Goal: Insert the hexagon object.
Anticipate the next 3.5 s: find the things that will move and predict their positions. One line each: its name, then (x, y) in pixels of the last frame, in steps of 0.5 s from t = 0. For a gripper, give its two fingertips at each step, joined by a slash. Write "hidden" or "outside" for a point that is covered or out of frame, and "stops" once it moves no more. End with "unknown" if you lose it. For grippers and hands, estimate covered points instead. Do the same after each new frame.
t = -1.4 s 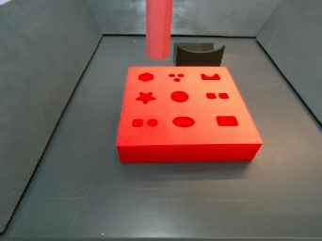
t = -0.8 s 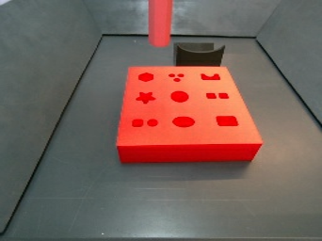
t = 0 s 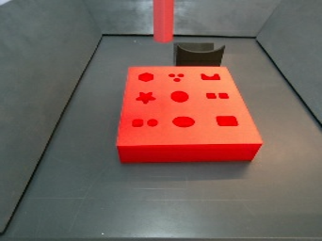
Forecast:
red hexagonal peg: (164, 3) (164, 8) (160, 19) (155, 31) (149, 36) (144, 39) (146, 41) (148, 49)
gripper: outside outside outside (163, 10)/(146, 13) (156, 18)/(140, 23) (152, 22)/(135, 26) (154, 23)/(137, 27) (155, 31)/(139, 35)

